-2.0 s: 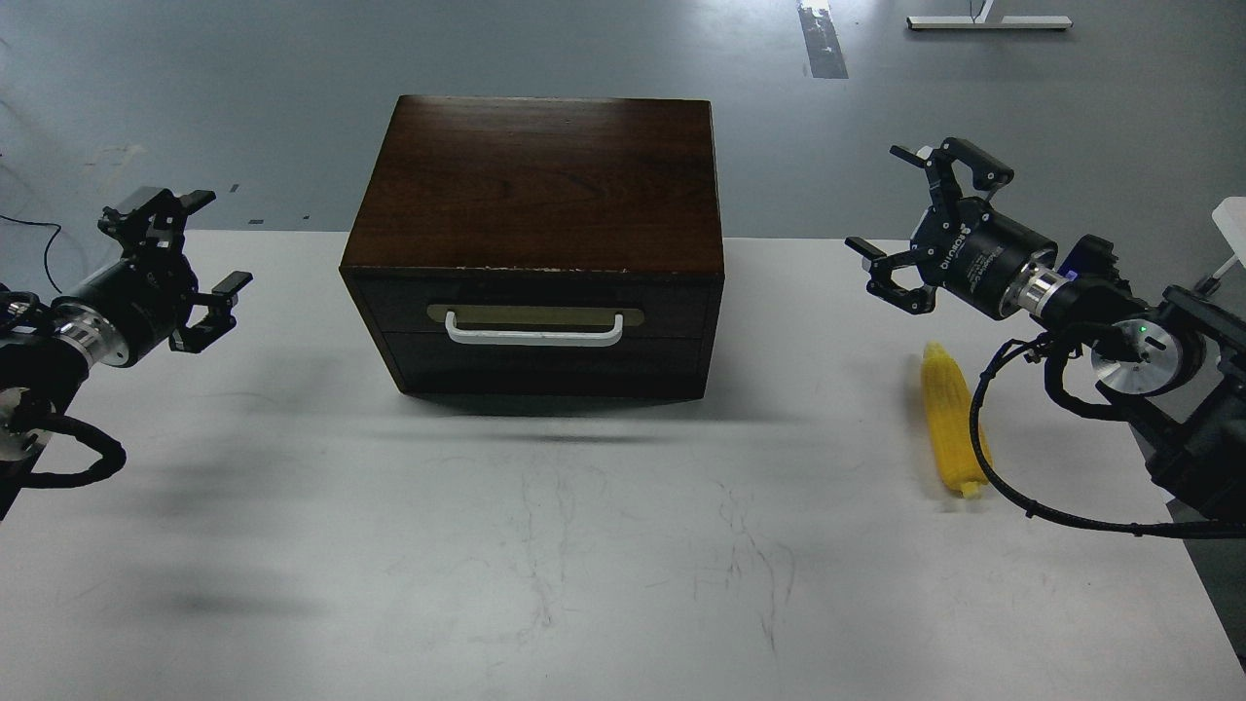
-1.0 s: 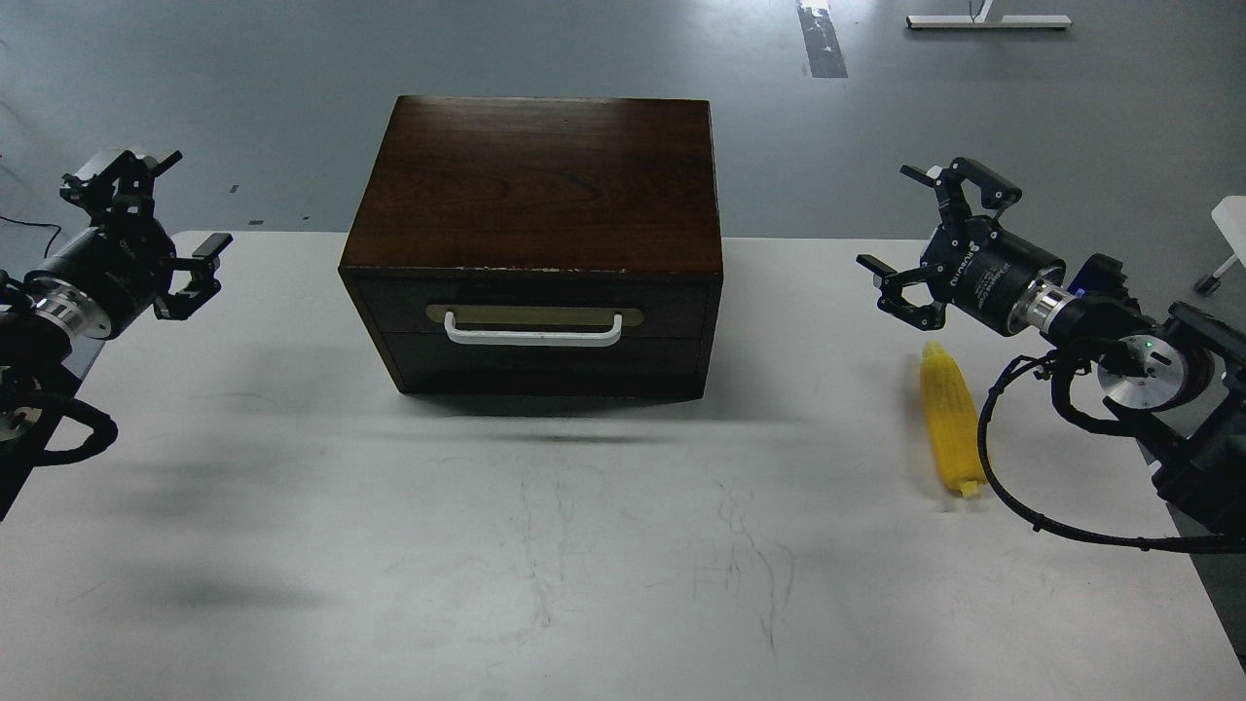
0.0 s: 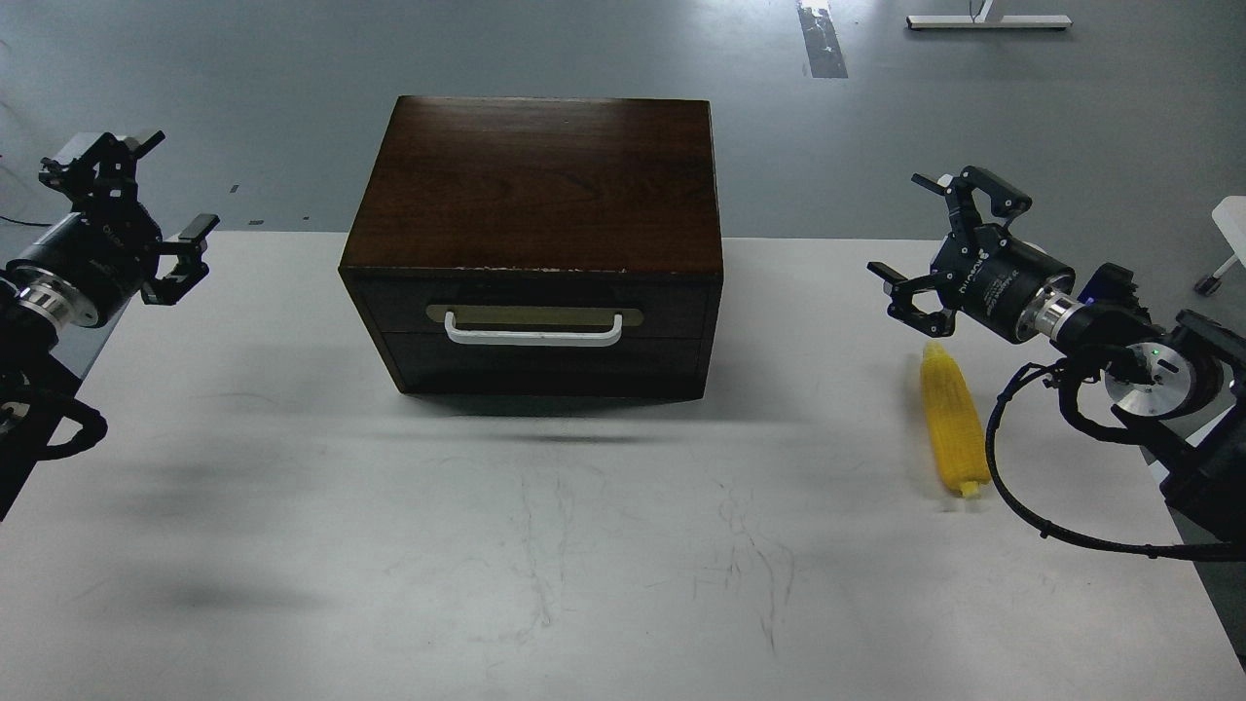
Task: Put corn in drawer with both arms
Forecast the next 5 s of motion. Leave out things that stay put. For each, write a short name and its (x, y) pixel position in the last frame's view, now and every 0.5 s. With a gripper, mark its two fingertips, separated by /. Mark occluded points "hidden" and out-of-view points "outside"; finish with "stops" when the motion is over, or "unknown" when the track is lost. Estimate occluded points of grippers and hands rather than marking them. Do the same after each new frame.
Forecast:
robot's left gripper: (142, 123)/(201, 201) (109, 48)/(157, 135) outside (472, 78)/outside (554, 311)/(532, 192) (545, 339)/(529, 259) (548, 333)/(535, 264) (545, 368)/(533, 300) (542, 360)/(529, 295) (538, 370)/(526, 304) (533, 383)/(523, 317)
robot's right gripper: (920, 175)/(875, 255) (920, 176)/(876, 256) (923, 183)/(878, 262) (934, 200)/(890, 278) (935, 209)/(892, 287) (928, 215)/(886, 292) (934, 227)/(892, 303) stops

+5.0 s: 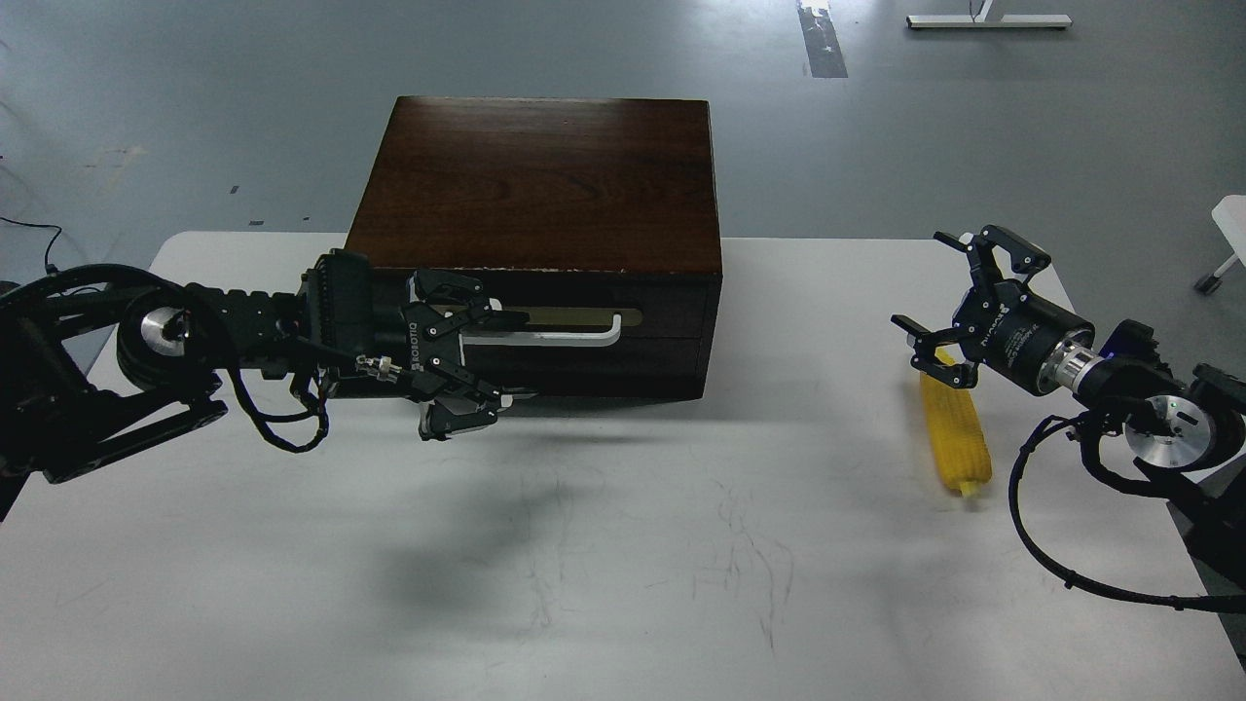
wooden drawer with white handle: (533, 292) (533, 292) (533, 292) (533, 292) (533, 292) (533, 296) (533, 305) (532, 316) (527, 325) (525, 337) (523, 349)
robot's left gripper: (533, 383)/(523, 317) (535, 391)/(526, 325) (536, 391)/(528, 325) (535, 393)/(529, 325) (537, 404)/(532, 335) (534, 410)/(530, 339) (542, 429)/(540, 356) (532, 446)/(530, 371) (517, 470)/(514, 394) (498, 491)/(495, 414) (498, 507)/(496, 428)

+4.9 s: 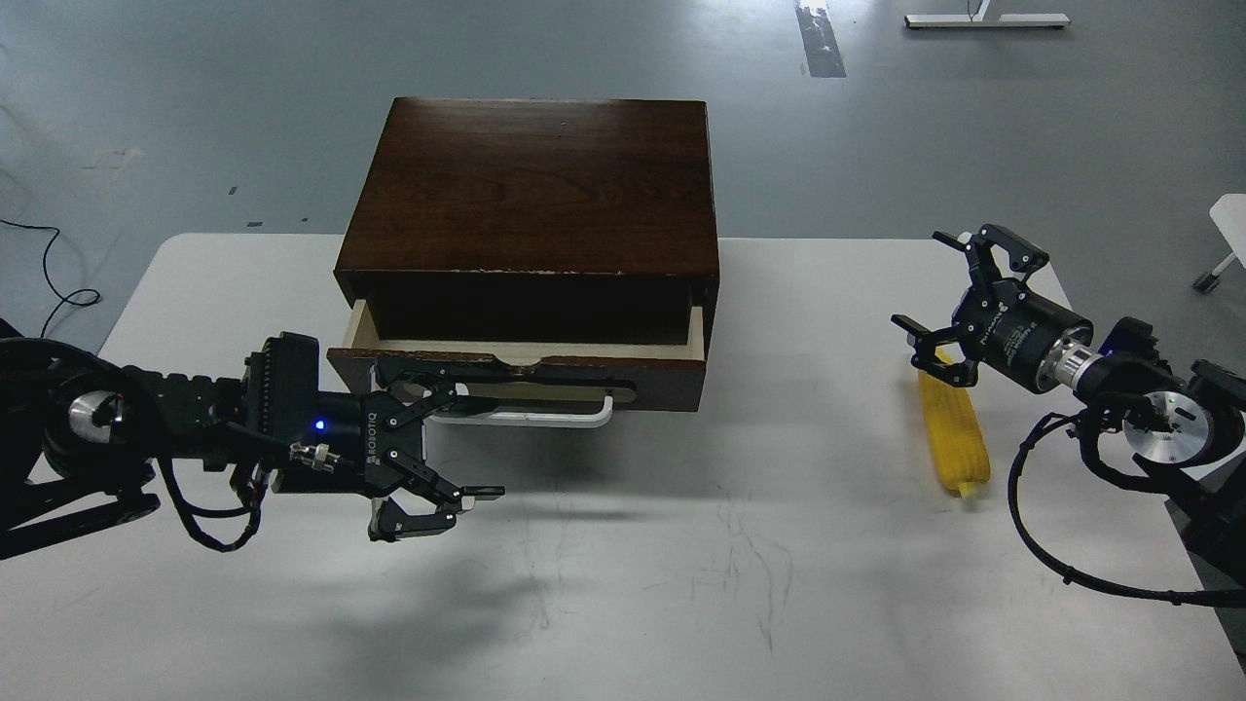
wooden drawer with white handle: (524, 347) (522, 358) (520, 368) (519, 378) (518, 386) stops
robot's left gripper: (499, 506)/(496, 427) (490, 518)/(487, 438) (485, 535)/(483, 454) (486, 551)/(485, 469) (485, 567)/(484, 483) (483, 574)/(482, 480) (494, 552)/(492, 457) (487, 502)/(483, 401) (437, 411)/(421, 294) (327, 179)/(259, 90) outside/(36, 40)
robot's right gripper: (939, 232)/(897, 308) (938, 232)/(896, 308) (937, 232)/(896, 308) (938, 233)/(897, 308) (937, 233)/(896, 309) (938, 234)/(897, 310) (939, 235)/(898, 311) (939, 237)/(898, 313) (935, 236)/(895, 312) (945, 223)/(903, 300) (961, 215)/(919, 295)

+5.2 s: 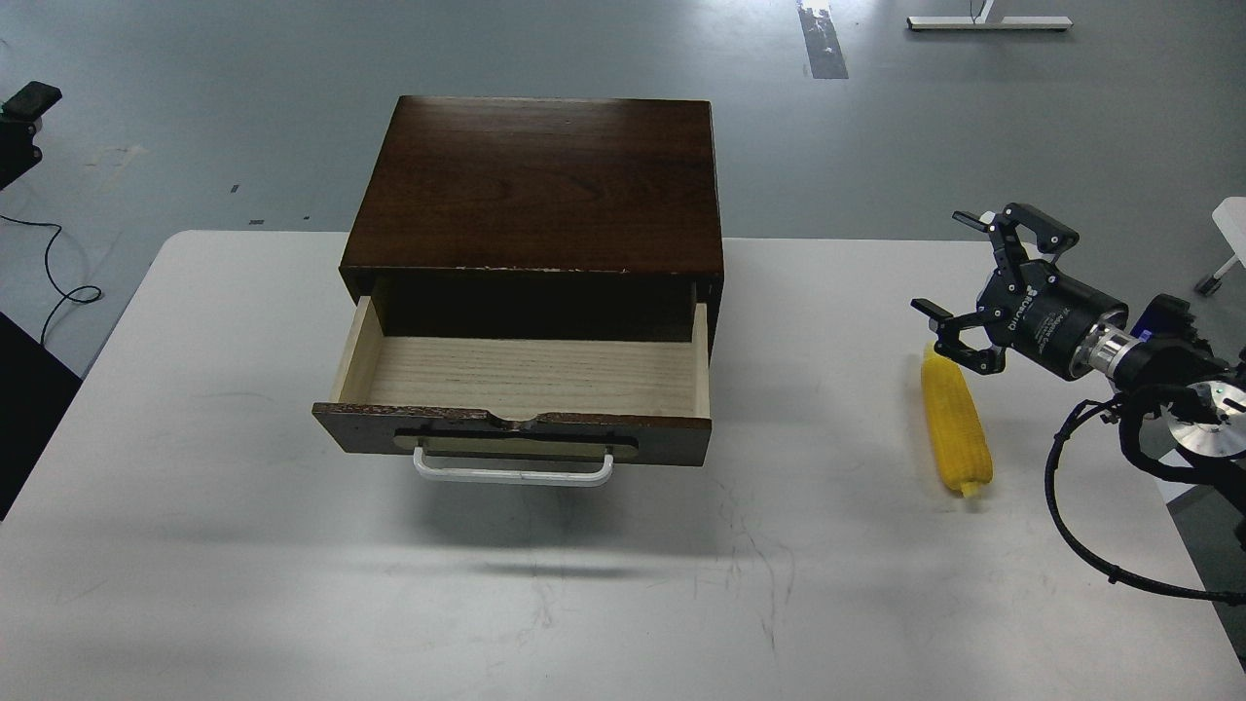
yellow corn cob: (954, 421) (954, 421) (954, 421) (954, 421) (949, 418) (938, 413) (883, 245) (797, 106) (618, 221) (557, 309) (548, 352)
robot's left gripper: outside/(27, 56) (139, 77)/(195, 168) (159, 113)/(214, 196) (153, 109)/(209, 194) (139, 102)/(198, 187) (129, 100)/(189, 186) (135, 108)/(193, 191) (139, 110)/(196, 193) (135, 107)/(192, 191) (133, 109)/(191, 192) (119, 111)/(179, 195)
robot's right gripper: (958, 212)/(916, 293) (973, 200)/(931, 285) (1013, 198)/(1017, 272) (990, 326)/(1055, 332) (920, 388)/(979, 392) (921, 403)/(921, 403) (899, 236)/(899, 236) (797, 104)/(797, 104) (604, 238)/(604, 238) (567, 328)/(567, 328) (559, 377)/(558, 331)

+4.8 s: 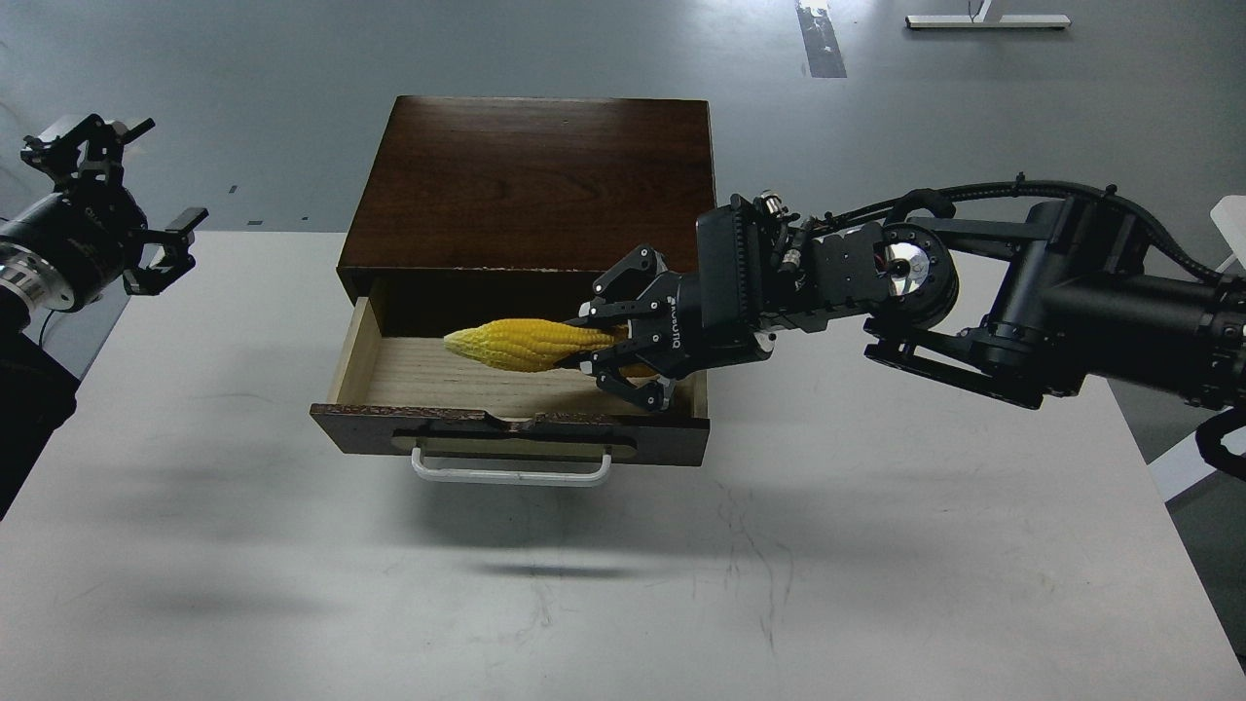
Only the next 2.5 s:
robot's left gripper: (126, 110)/(185, 194) (112, 110)/(172, 194) (110, 111)/(170, 195) (119, 110)/(178, 194) (134, 115)/(192, 198) (159, 126)/(216, 207)
robot's right gripper: (559, 360)/(559, 344) (564, 400)/(563, 301) (508, 307)/(532, 208) outside (959, 37)/(916, 131) (964, 143)/(917, 225)

